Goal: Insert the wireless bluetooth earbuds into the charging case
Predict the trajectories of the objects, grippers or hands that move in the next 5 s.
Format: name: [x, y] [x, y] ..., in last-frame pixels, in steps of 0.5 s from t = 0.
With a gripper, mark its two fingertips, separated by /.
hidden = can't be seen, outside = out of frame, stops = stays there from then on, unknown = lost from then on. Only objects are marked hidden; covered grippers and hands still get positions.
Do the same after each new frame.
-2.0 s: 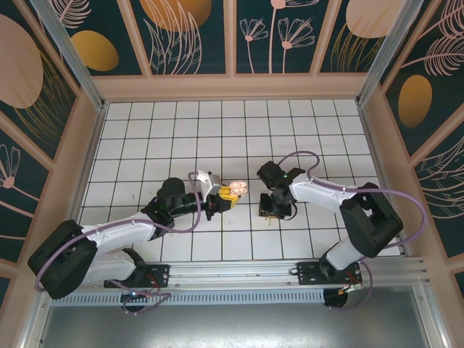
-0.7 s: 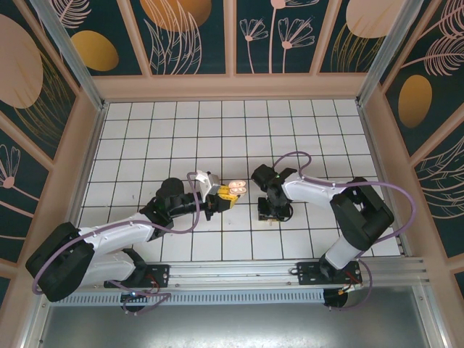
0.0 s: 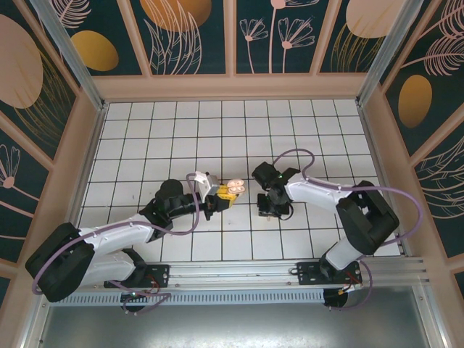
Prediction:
pink earbud charging case: [236, 186] [236, 187] [233, 181] [233, 178] [233, 176] [233, 176] [232, 176] stops
pink wireless earbud: [268, 217] hidden hidden hidden [237, 175] [236, 175] [235, 174] [234, 174] stops
robot's left gripper: [234, 192]/[235, 195] [233, 192]/[235, 195] [231, 186]/[233, 189] [231, 183]/[233, 187] [231, 181]/[233, 184] stops
robot's right gripper: [264, 214]/[269, 215] [255, 181]/[260, 182] [253, 168]/[256, 168] [245, 168]/[248, 168] [240, 172]/[243, 171] [238, 172]/[242, 171] [238, 172]/[241, 171] [237, 172]/[241, 171] [235, 172]/[240, 170] [234, 175]/[239, 173] [230, 177]/[239, 173]

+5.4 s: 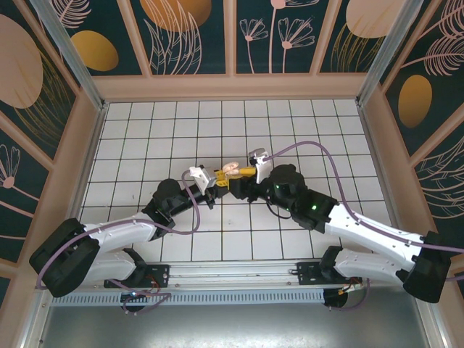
pink earbud charging case: [231, 170] [229, 168] [210, 159] [179, 160] [168, 164] [162, 168] [162, 169] [162, 168] [165, 164] [180, 158] [207, 156]
pink wireless earbud: [229, 175] [224, 180] [210, 194] [210, 195] [210, 195] [210, 195] [210, 195] [211, 194] [211, 194] hidden hidden
robot's left gripper: [230, 175]/[232, 179] [230, 174]/[232, 177] [211, 164]/[214, 166] [179, 165]/[181, 165] [164, 170]/[166, 170] [165, 173]/[167, 172] [165, 174]/[167, 174] [165, 174]/[167, 173] [167, 171]/[169, 171] [181, 164]/[183, 165] [213, 161]/[215, 162]
robot's right gripper: [229, 178]/[240, 172] [234, 173]/[244, 167] [232, 168]/[242, 166] [213, 178]/[223, 174] [202, 192]/[211, 187] [206, 196]/[213, 191] [208, 196]/[214, 192] [209, 194]/[213, 191] [211, 192]/[215, 190] [231, 168]/[235, 167] [253, 150]/[256, 149]

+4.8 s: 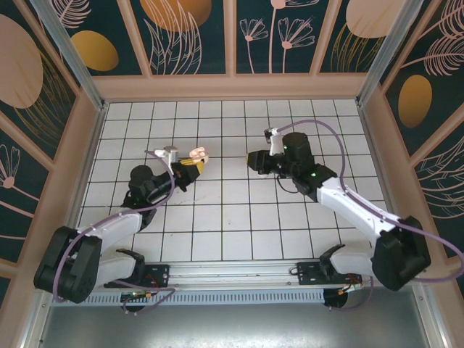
pink earbud charging case: [199, 155] [219, 158] [240, 161] [239, 159] [239, 159] [237, 159] [235, 157] [235, 155] [234, 154] [232, 157] [229, 159]
pink wireless earbud: hidden hidden hidden [236, 157] [233, 159] [235, 158] [236, 159] [246, 188] [272, 219] [284, 228] [284, 228]
robot's left gripper: [199, 162]/[201, 163] [228, 159]/[229, 161] [238, 167]/[239, 170] [239, 165]/[240, 168] [239, 165]/[240, 167] [237, 166]/[238, 169] [235, 163]/[237, 166] [235, 162]/[236, 165] [233, 158]/[235, 161] [231, 163]/[233, 165] [229, 166]/[231, 168]
robot's right gripper: [247, 157]/[250, 157] [252, 149]/[256, 148] [248, 148]/[251, 146] [239, 155]/[242, 152] [234, 157]/[237, 154] [236, 156]/[239, 153] [238, 153]/[242, 150] [240, 150]/[246, 148] [252, 163]/[260, 164] [273, 213]/[282, 215] [280, 224]/[289, 227]

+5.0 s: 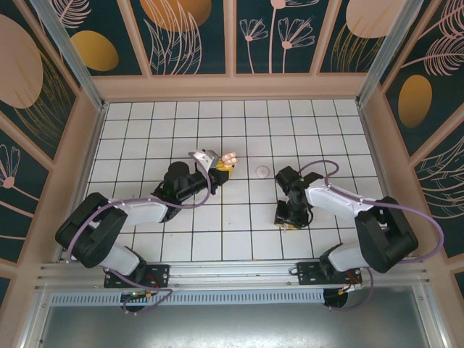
pink earbud charging case: [229, 159] [228, 160] [229, 169] [228, 180] [229, 177] [236, 173] [236, 173] stops
pink wireless earbud: [284, 228] [285, 228] [286, 228] hidden hidden hidden [234, 172] hidden hidden hidden hidden
robot's left gripper: [229, 166]/[231, 168] [228, 166]/[230, 168] [227, 177]/[229, 180] [226, 183]/[227, 187] [227, 181]/[228, 184] [235, 179]/[237, 182] [236, 179]/[238, 181] stops
robot's right gripper: [280, 224]/[289, 227] [282, 226]/[288, 227] [282, 225]/[287, 226] [275, 209]/[280, 210] [268, 185]/[272, 186] [252, 170]/[255, 169] [236, 168]/[239, 166] [233, 169]/[235, 167] stops

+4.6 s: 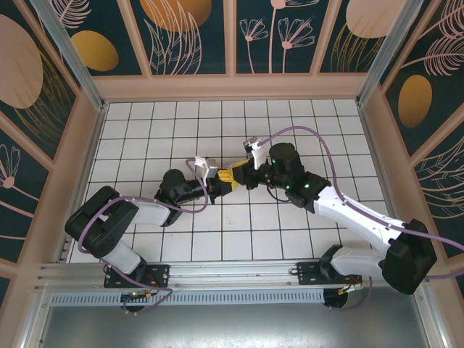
robot's right gripper: [231, 170]/[234, 168] [231, 169]/[234, 167] [231, 170]/[234, 168] [236, 163]/[239, 160] [234, 164]/[237, 162] [231, 163]/[234, 161] [232, 165]/[235, 162] [233, 164]/[236, 162] [234, 160]/[238, 157] [232, 164]/[236, 162] [231, 164]/[235, 162]

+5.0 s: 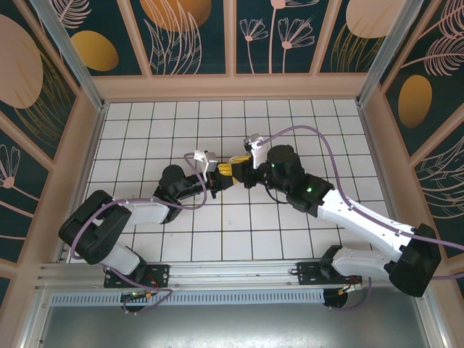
robot's right gripper: [231, 164]/[235, 162] [231, 164]/[235, 161] [231, 167]/[235, 164] [229, 171]/[237, 166] [232, 166]/[245, 158] [231, 167]/[247, 159] [234, 165]/[250, 158] [236, 165]/[249, 159] [235, 165]/[248, 160] [236, 163]/[247, 157] [233, 162]/[238, 159]

